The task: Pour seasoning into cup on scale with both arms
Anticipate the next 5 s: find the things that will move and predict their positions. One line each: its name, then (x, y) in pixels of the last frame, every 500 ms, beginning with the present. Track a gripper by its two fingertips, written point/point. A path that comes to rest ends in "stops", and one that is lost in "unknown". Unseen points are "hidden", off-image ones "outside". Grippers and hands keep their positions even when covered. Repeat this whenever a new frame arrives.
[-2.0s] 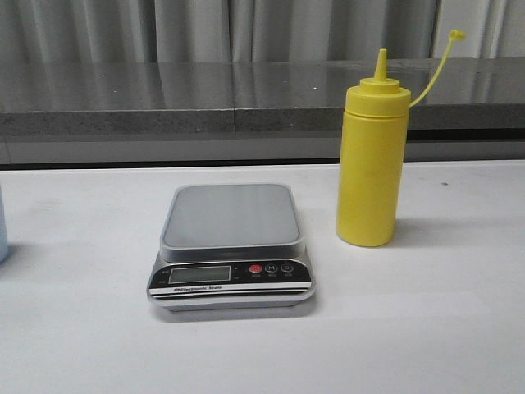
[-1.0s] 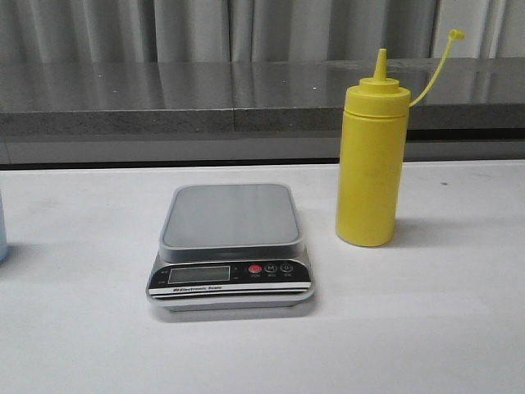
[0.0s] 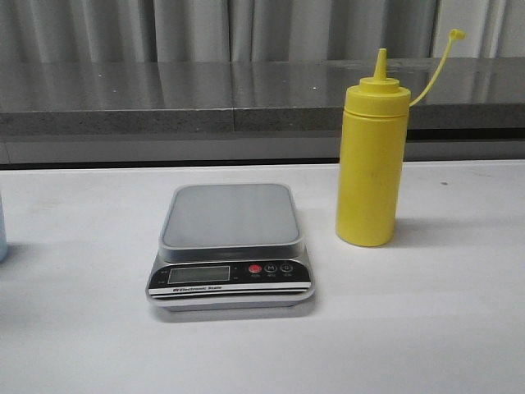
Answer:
light blue cup: (0, 223) (0, 223) (0, 223) (2, 220) (5, 159) (99, 162) (192, 165) (224, 172) stops
robot's left gripper: outside outside outside outside outside (72, 79)/(75, 78) (221, 147)/(223, 146) (219, 176)/(221, 176) (218, 174)/(220, 174) (215, 172)/(225, 172) (197, 167)/(245, 169)

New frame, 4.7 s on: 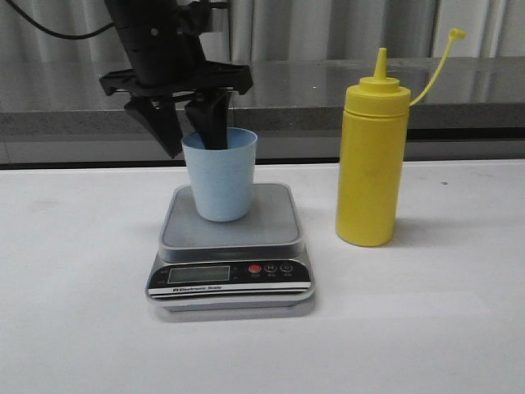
robot's left gripper: (203, 171)/(238, 173) (195, 126)/(244, 125) outside outside stops
robot's right gripper: outside outside outside outside outside outside outside outside outside outside (496, 103)/outside

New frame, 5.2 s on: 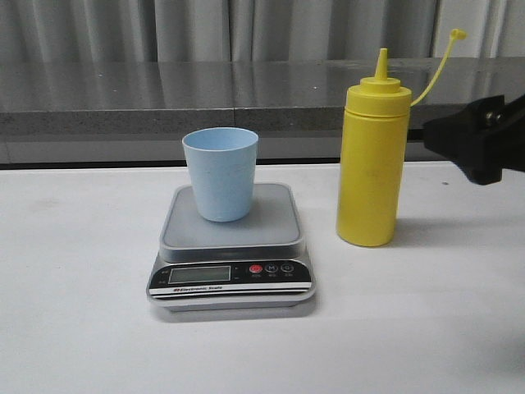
yellow squeeze bottle: (372, 158) (372, 158) (372, 158) (373, 158) (372, 155) (361, 142) (350, 129) (348, 103) (343, 101) (337, 98) (336, 96)
robot's right gripper: (465, 122)/outside (397, 160)/(452, 141) (364, 154)/(415, 137) (349, 161)/(397, 146) (349, 160)/(388, 147) (350, 123)/(388, 98) (332, 146)/(355, 107) (339, 125)/(343, 79) (334, 140)/(322, 93) (338, 123)/(319, 77) (335, 122)/(322, 75)

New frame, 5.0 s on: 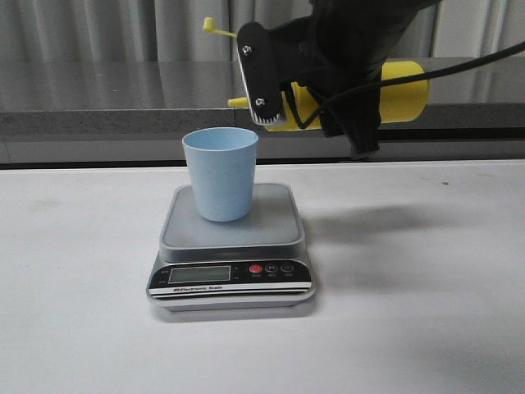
yellow squeeze bottle: (336, 96) (338, 39) (382, 61) (403, 89) (392, 126) (381, 163) stops
robot's right gripper: (335, 122)/(322, 75) (321, 45)/(345, 2) (367, 41)/(410, 28) (373, 81)/(416, 72) (360, 163)/(398, 150) (357, 165)/(396, 152) (369, 185)/(417, 170) (445, 144)/(506, 131) outside outside outside

